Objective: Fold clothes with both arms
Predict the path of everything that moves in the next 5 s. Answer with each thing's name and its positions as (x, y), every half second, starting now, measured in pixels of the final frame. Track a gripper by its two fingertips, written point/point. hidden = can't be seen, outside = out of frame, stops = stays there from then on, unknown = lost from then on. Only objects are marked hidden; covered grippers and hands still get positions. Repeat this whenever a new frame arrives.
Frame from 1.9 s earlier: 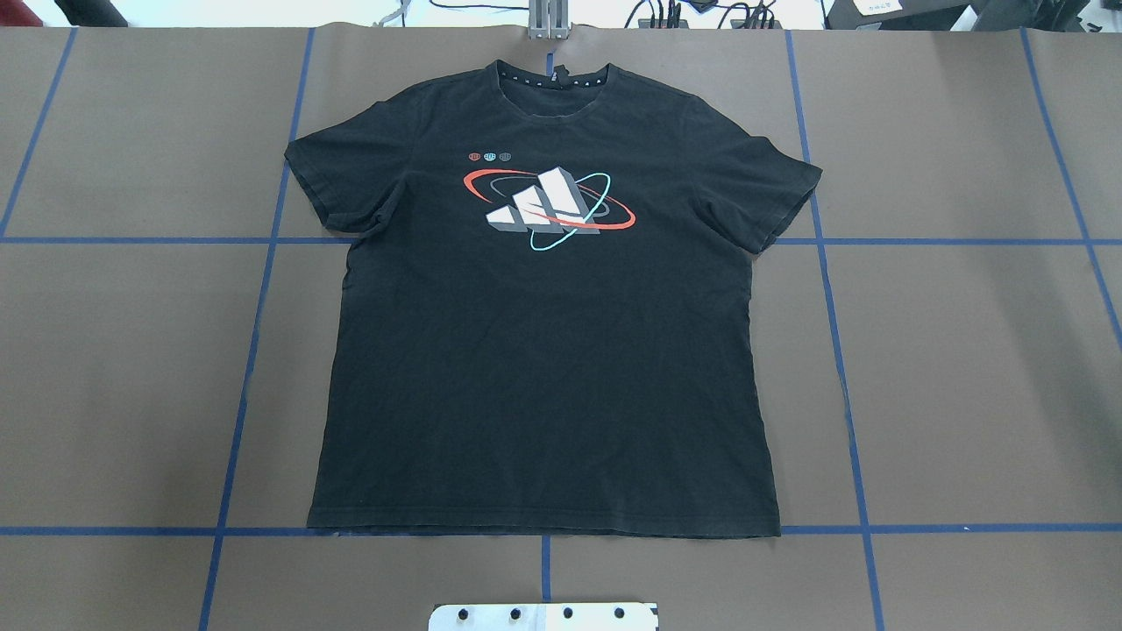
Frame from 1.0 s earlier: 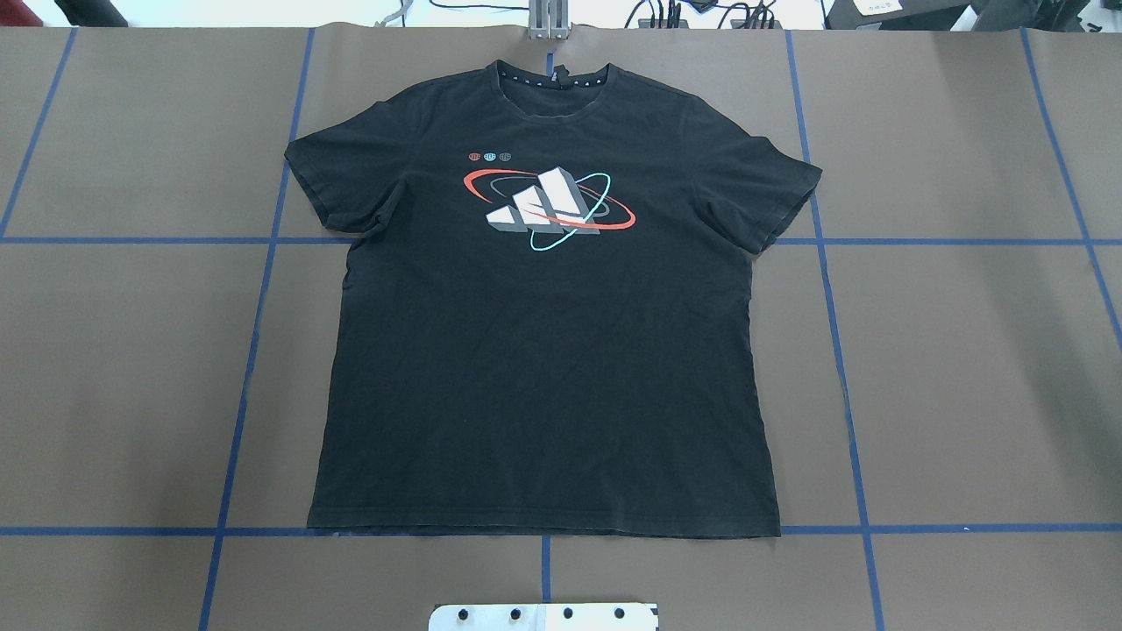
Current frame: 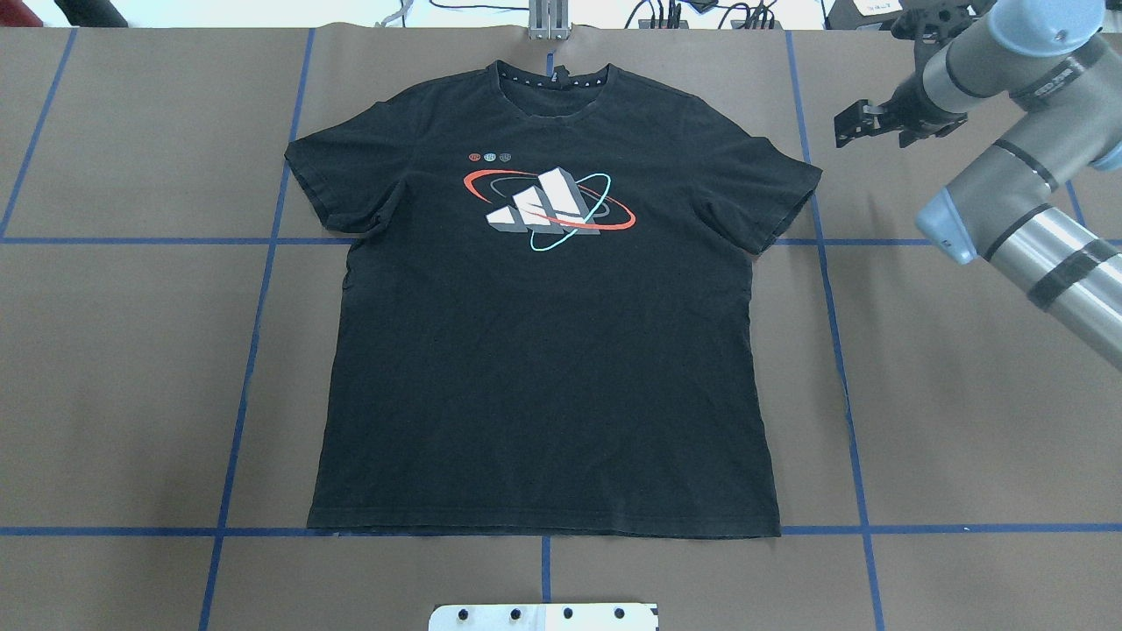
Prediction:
robot's left gripper: outside outside outside outside outside outside outside outside outside/(47, 137) (163, 121)/(215, 135) (244, 154)/(285, 161)
robot's right gripper: (841, 144)/(899, 143) (785, 141)/(835, 156) (795, 155)/(835, 168) (801, 169)/(832, 178) (809, 173)/(810, 173) (757, 162)/(758, 162) (685, 157)/(686, 157) (657, 156)/(658, 156) (622, 143)/(643, 151) (630, 162)/(686, 187) (669, 182)/(727, 207)

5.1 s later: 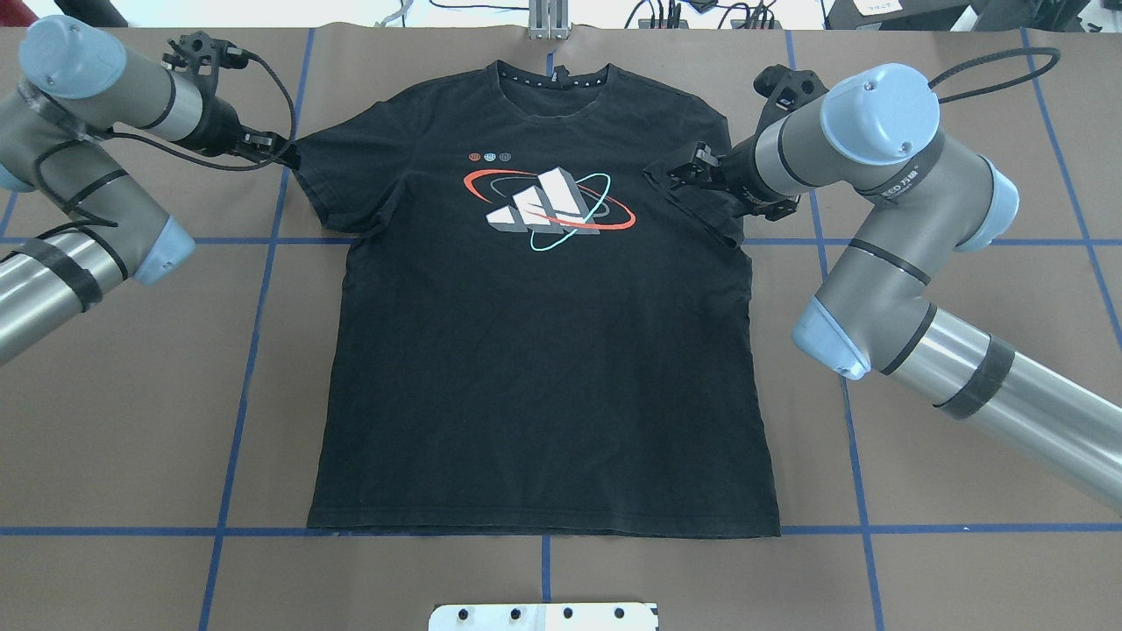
robot's left gripper: (261, 158)/(299, 165) (279, 153)/(307, 158) (280, 153)/(304, 157) (295, 152)/(296, 152) (347, 137)/(347, 137) (428, 137)/(429, 137) (444, 138)/(444, 138) (437, 149)/(474, 143) (403, 187)/(449, 175) (381, 203)/(427, 187) (368, 210)/(415, 192)
robot's right gripper: (675, 185)/(733, 210) (681, 190)/(738, 214) (680, 192)/(737, 216) (680, 192)/(737, 216) (678, 192)/(735, 215) (678, 193)/(735, 217) (678, 195)/(735, 218) (673, 214)/(733, 238) (684, 322)/(747, 352) (708, 415)/(764, 455) (724, 470)/(776, 522)

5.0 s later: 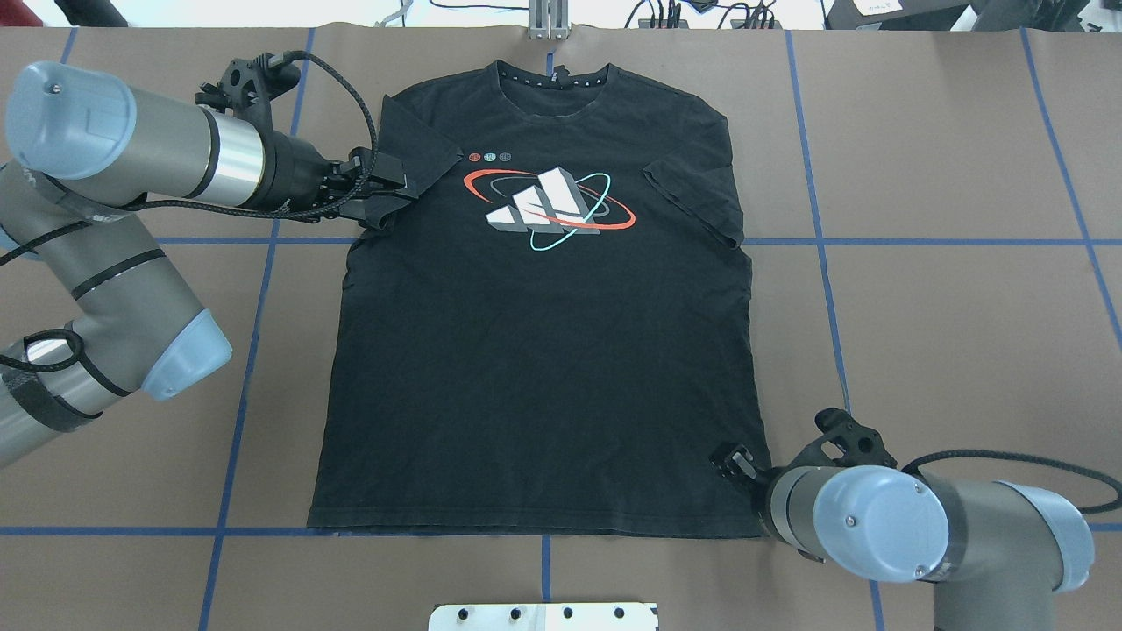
robot's left gripper: (368, 210)/(415, 192) (367, 208)/(416, 189) (360, 211)/(409, 192) (347, 214)/(397, 194) (338, 224)/(387, 204) (355, 308)/(411, 279) (285, 450)/(351, 417) (284, 514)/(339, 485) (297, 529)/(337, 508) (302, 532)/(334, 516) (314, 527)/(326, 521)
robot's right gripper: (725, 471)/(776, 523) (748, 516)/(791, 555) (756, 528)/(788, 556) (772, 535)/(786, 547) (776, 536)/(776, 536) (776, 535)/(776, 535) (786, 542)/(786, 542) stops

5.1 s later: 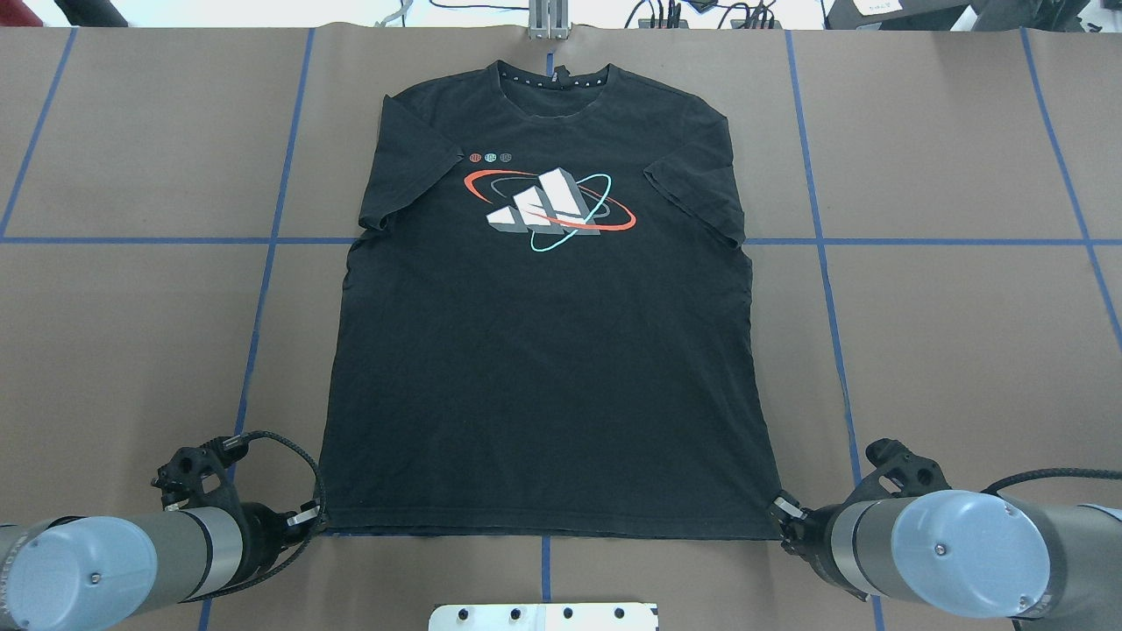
black printed T-shirt: (547, 312) (547, 335) (547, 357) (547, 365) (546, 316) (544, 274) (542, 255) (540, 244) (539, 235) stops
robot's left gripper: (320, 525)/(324, 523) (302, 536)/(302, 536) (280, 587)/(281, 587) (295, 572)/(296, 571) (310, 409)/(311, 409) (289, 279)/(290, 278) (297, 211)/(298, 211) (307, 153)/(307, 153) (302, 134)/(302, 134) stops
robot's right gripper: (790, 544)/(790, 544) (792, 545)/(792, 545) (817, 593)/(817, 593) (832, 575)/(832, 575) (796, 448)/(796, 448) (789, 314)/(789, 314) (798, 240)/(798, 240) (790, 195)/(790, 195) (790, 172)/(790, 172) (797, 171)/(797, 171) (778, 172)/(778, 172)

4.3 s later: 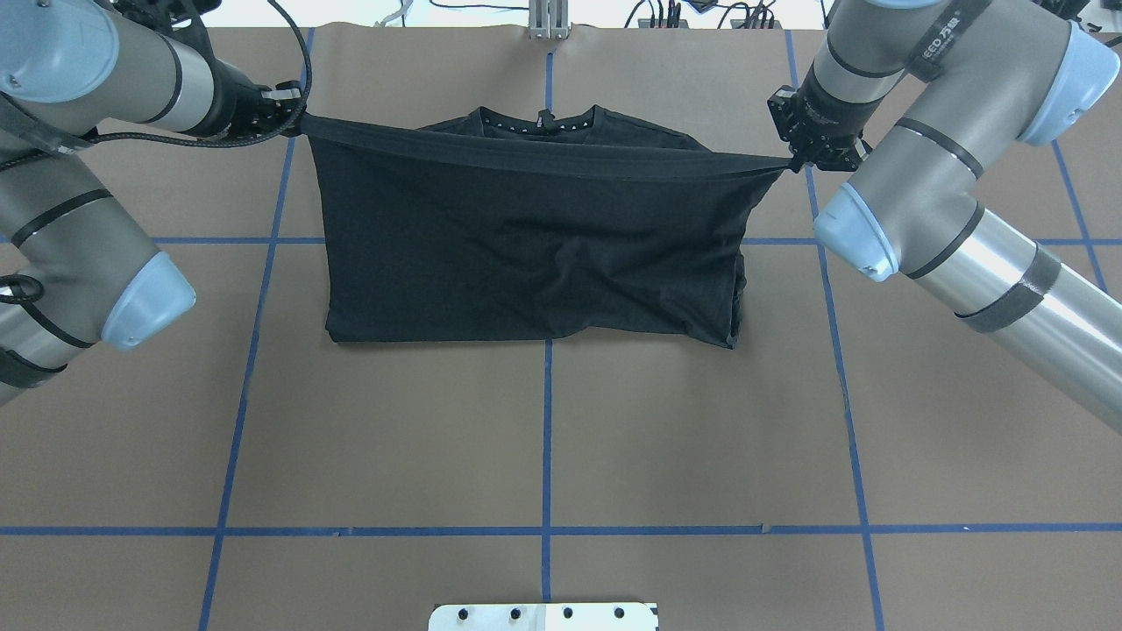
robot's left gripper: (295, 129)/(295, 128) (297, 134)/(297, 134) (301, 137)/(302, 137) (306, 131)/(307, 130) (312, 128)/(313, 128) (314, 120)/(316, 119) (308, 119)/(326, 113) (305, 118)/(325, 112) (299, 118)/(319, 111) stops
robot's right gripper: (797, 169)/(797, 169) (789, 174)/(789, 174) (762, 164)/(762, 164) (753, 151)/(753, 151) (748, 144)/(748, 144) (749, 142)/(749, 142) (726, 127)/(732, 131) (711, 127)/(733, 142) (719, 216)/(745, 234) (705, 270)/(730, 291) (703, 304)/(728, 325)

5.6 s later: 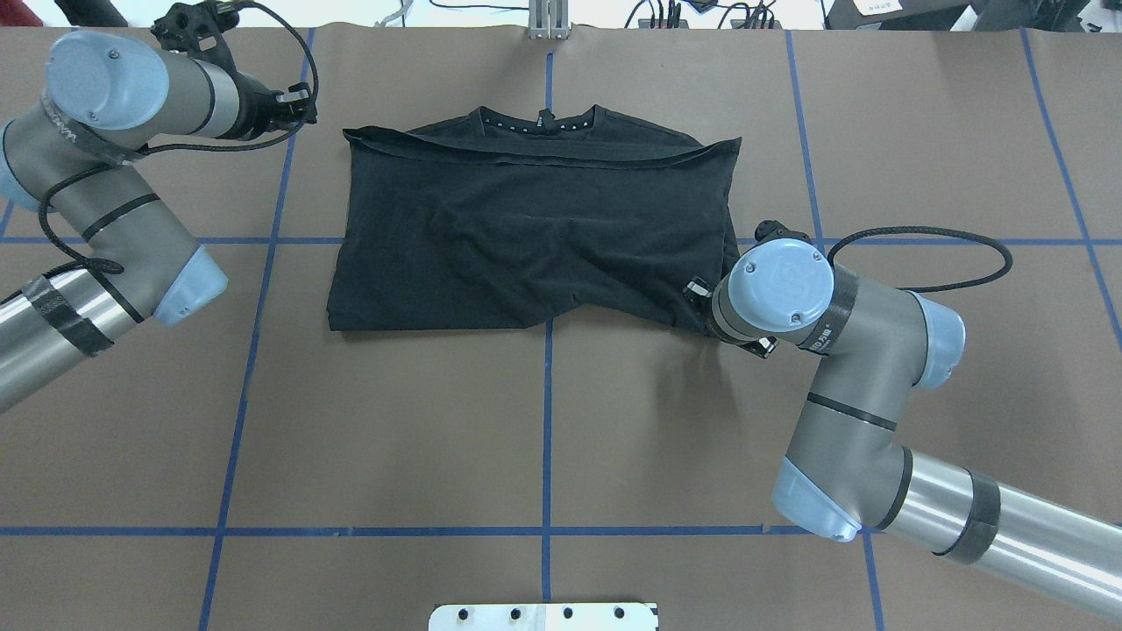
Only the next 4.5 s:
black printed T-shirt: (538, 223) (540, 225) (553, 241) (601, 298) (648, 371) (680, 443) stops
robot's left gripper: (292, 124)/(313, 117) (292, 124)/(313, 117) (292, 124)/(314, 117) (294, 124)/(316, 116) (300, 127)/(322, 119) (311, 135)/(333, 126) (346, 213)/(370, 197) (387, 330)/(419, 307) (411, 403)/(444, 380) (414, 408)/(445, 387)
robot's right gripper: (710, 320)/(724, 332) (720, 328)/(720, 328) (756, 346)/(756, 346) (825, 402)/(825, 402) (814, 587)/(814, 587) outside (732, 567)/(799, 619) (721, 348)/(778, 398) (745, 268)/(802, 311) (746, 263)/(803, 306)

